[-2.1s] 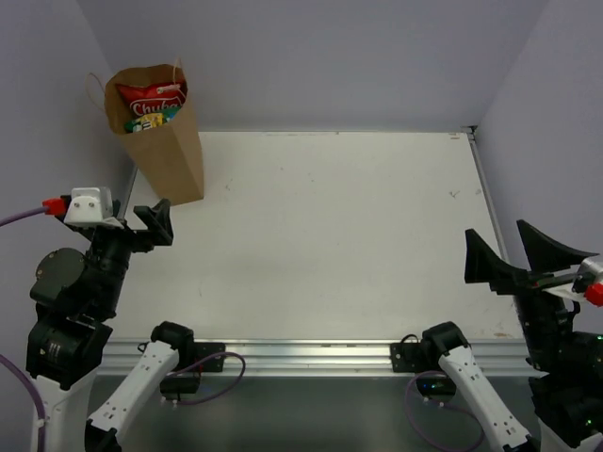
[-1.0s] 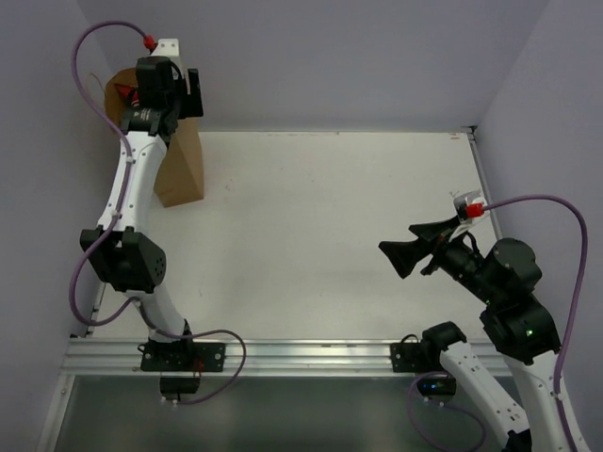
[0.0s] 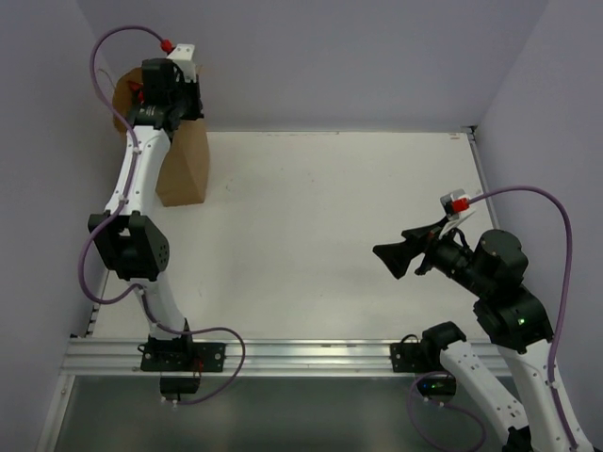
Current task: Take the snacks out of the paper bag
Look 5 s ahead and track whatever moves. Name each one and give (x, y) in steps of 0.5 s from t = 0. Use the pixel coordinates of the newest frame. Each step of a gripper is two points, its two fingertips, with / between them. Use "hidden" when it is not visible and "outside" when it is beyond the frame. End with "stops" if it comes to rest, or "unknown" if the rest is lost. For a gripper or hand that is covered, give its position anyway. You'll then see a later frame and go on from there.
brown paper bag: (167, 137) (222, 162) (256, 183) (256, 183) (256, 183) (256, 183) (256, 184) (257, 186) (264, 195) (260, 202) (254, 210)
yellow M&M's packet: hidden hidden (242, 176) (242, 176) (242, 176) (242, 176) (243, 178) (245, 183) (255, 203) (252, 212) (245, 223)
light blue snack bar: hidden hidden hidden (261, 189) (261, 189) (261, 189) (261, 191) (262, 197) (269, 219) (265, 229) (255, 240)
bright green candy packet: hidden hidden (249, 174) (249, 174) (249, 174) (249, 174) (248, 176) (248, 180) (252, 195) (249, 203) (240, 213)
dark green and white chips bag: hidden hidden (263, 169) (263, 169) (263, 169) (263, 170) (263, 171) (265, 175) (272, 192) (270, 199) (266, 207)
red chips bag: (159, 101) (244, 129) (282, 153) (282, 153) (282, 153) (282, 154) (282, 156) (284, 160) (293, 176) (292, 183) (289, 193)
robot's left gripper: (202, 105)/(202, 105) (262, 163)/(262, 163) (249, 173)/(274, 191) (210, 128)/(245, 143) (195, 120)/(223, 128) (213, 128)/(225, 134) (224, 134)/(225, 135) (225, 140)/(225, 140) (233, 156)/(233, 156) (232, 162)/(232, 162) (226, 176)/(226, 176)
robot's right gripper: (375, 246)/(401, 232) (375, 246)/(401, 231) (376, 243)/(402, 228) (376, 243)/(403, 228) (378, 245)/(406, 230) (376, 244)/(403, 230) (375, 244)/(403, 230) (370, 239)/(397, 223) (353, 213)/(379, 194) (283, 215)/(305, 191) (254, 209)/(282, 199)

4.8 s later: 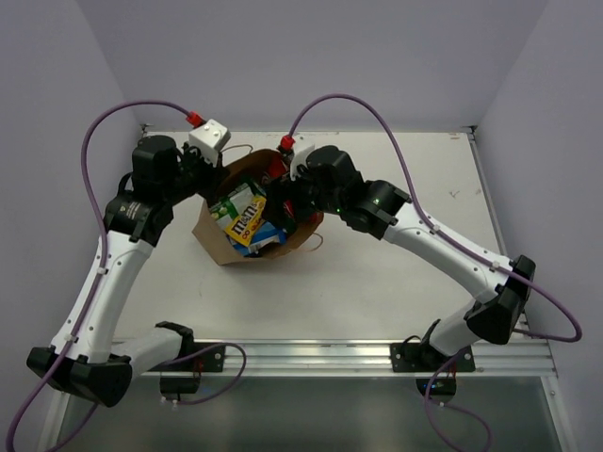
brown paper bag: (256, 209) (251, 212) (245, 207) (245, 204) (245, 202) (250, 200) (252, 203) (253, 205) stops
yellow M&M's packet: (247, 220) (243, 228) (240, 223) (254, 198) (311, 161) (349, 186) (342, 214) stops
light blue snack bar: (258, 238) (251, 243) (253, 238) (251, 233) (251, 228) (248, 228) (247, 230) (247, 231) (247, 232) (247, 232) (258, 218)
dark green and white chips bag: (266, 207) hidden hidden hidden (253, 200) (256, 200) stops
red chips bag: (291, 191) (286, 196) (274, 187) (275, 182) (275, 179) (281, 185) (285, 191) stops
robot's left gripper: (228, 171)/(228, 171) (223, 175)/(223, 175) (223, 171)/(223, 171) (217, 164)/(217, 164) (210, 162)/(210, 162) (220, 154)/(220, 154) (227, 157)/(227, 157) (228, 161)/(228, 161) (232, 163)/(232, 163) stops
robot's right gripper: (263, 214)/(289, 198) (243, 221)/(270, 214) (235, 221)/(262, 217) (247, 208)/(251, 206) (299, 162)/(304, 161) (358, 185)/(362, 186) (331, 207)/(354, 211) (304, 204)/(330, 181) (260, 243)/(266, 208) (253, 249)/(257, 217) (251, 234)/(251, 228)

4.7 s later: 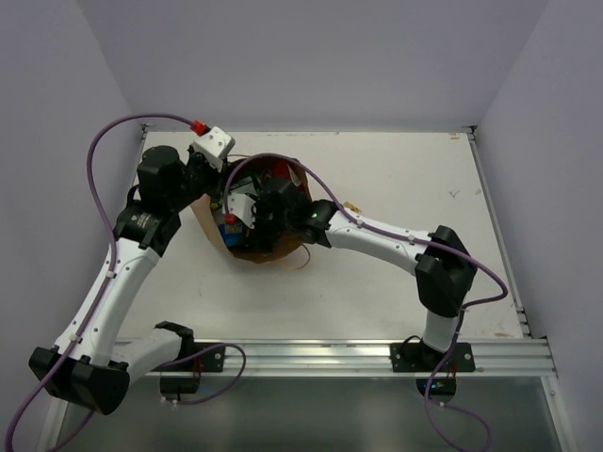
light blue snack bar: (247, 233) (267, 205) (316, 194) (371, 218) (365, 241) stops
bright green candy packet: (242, 210) (243, 212) (244, 213) (244, 213) (244, 214) (245, 215) (245, 216) (246, 214) (247, 213) (247, 215) (256, 205)
robot's right gripper: (249, 241)/(252, 219) (259, 220)/(260, 214) (335, 183)/(340, 180) (365, 225)/(369, 226) (351, 217)/(379, 221) (281, 202)/(307, 180) (236, 230)/(261, 211) (233, 217)/(262, 203) (230, 218)/(257, 203) (239, 214)/(241, 214) (259, 202)/(260, 202)

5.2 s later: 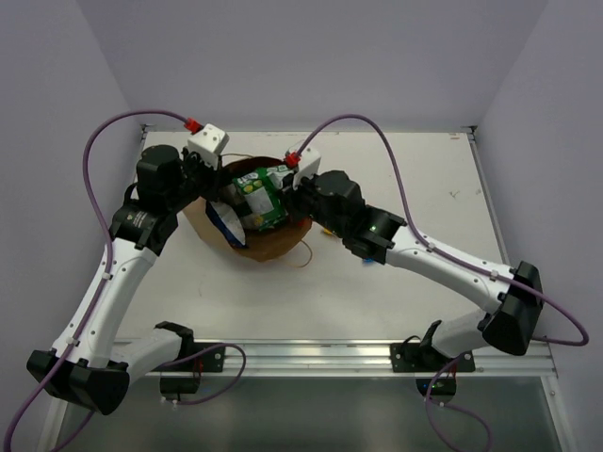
bright green candy packet: (265, 196) (394, 172) (406, 233) stops
blue and white chips bag: (226, 224) (226, 224) (232, 226) (233, 227) (233, 227) (235, 226) (236, 227) (236, 227) (236, 228) (234, 225) (240, 227)
robot's left gripper: (227, 170)/(227, 170) (226, 169)/(226, 169) (236, 175)/(236, 175) stops
robot's right gripper: (277, 191)/(278, 191) (399, 171)/(400, 171) (407, 224)/(418, 230) (332, 203)/(361, 195) (255, 219)/(277, 199) (254, 217)/(278, 200) (272, 201)/(299, 186) (253, 218)/(274, 199) (232, 241)/(252, 223) (222, 229)/(236, 217) (240, 219)/(240, 218)

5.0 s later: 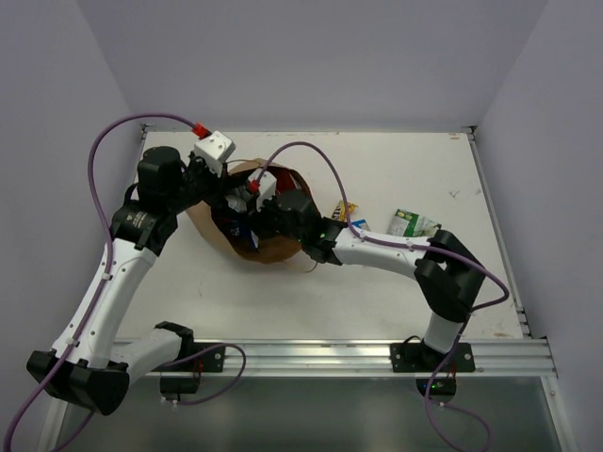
blue and white chips bag: (240, 227) (265, 207) (370, 147) (381, 178) (380, 186) (379, 190) stops
blue Burts chips bag with green lettering: hidden hidden (216, 215) (218, 220) (220, 221) (220, 222) hidden hidden hidden hidden (267, 201)
robot's right gripper: (241, 217)/(241, 217) (270, 211)/(270, 210) (377, 151)/(378, 151) (386, 179)/(388, 179) (343, 173)/(371, 169) (266, 205)/(286, 184) (226, 248)/(243, 231) (207, 234)/(227, 219) (212, 226)/(214, 225) (230, 225)/(231, 225) (263, 208)/(263, 207)

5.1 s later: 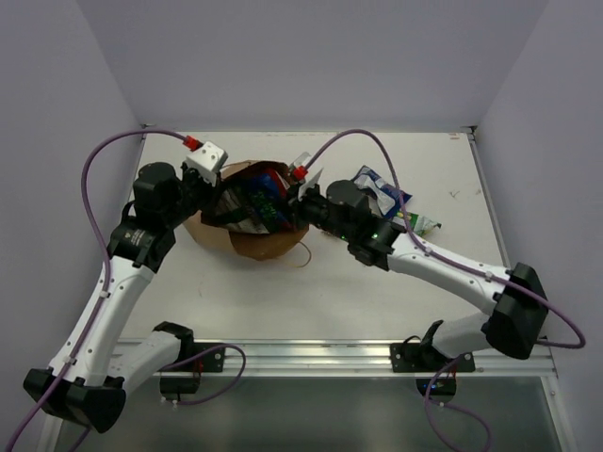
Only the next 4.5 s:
brown paper bag: (247, 210) (244, 197) (243, 194) (247, 204) (248, 211) (248, 213) (246, 211) (244, 208) stops
blue Burts chips bag with green lettering: (267, 201) (331, 205) (331, 252) (328, 271) stops
dark green and white chips bag: (241, 207) (243, 201) (244, 200) (246, 207) (248, 211) (247, 212) (246, 210) (249, 210) (253, 210) (257, 210)
red chips bag: (277, 196) (269, 184) (267, 182) (273, 193) (276, 199) (275, 201) hidden hidden hidden (267, 191)
robot's left gripper: (227, 182)/(227, 182) (224, 174)/(224, 174) (225, 175)/(225, 175) (232, 184)/(232, 184) (238, 187)/(238, 187) (241, 188)/(241, 188) (241, 191)/(241, 191) (240, 193)/(240, 193) (237, 194)/(237, 194) (225, 188)/(225, 188)
robot's right gripper: (273, 203)/(273, 203) (365, 198)/(366, 198) (339, 256)/(339, 256) (328, 266)/(352, 259) (289, 225)/(314, 202) (251, 237)/(271, 216) (249, 223)/(275, 205) (243, 219)/(264, 203) (251, 214)/(251, 214) (265, 200)/(266, 200)

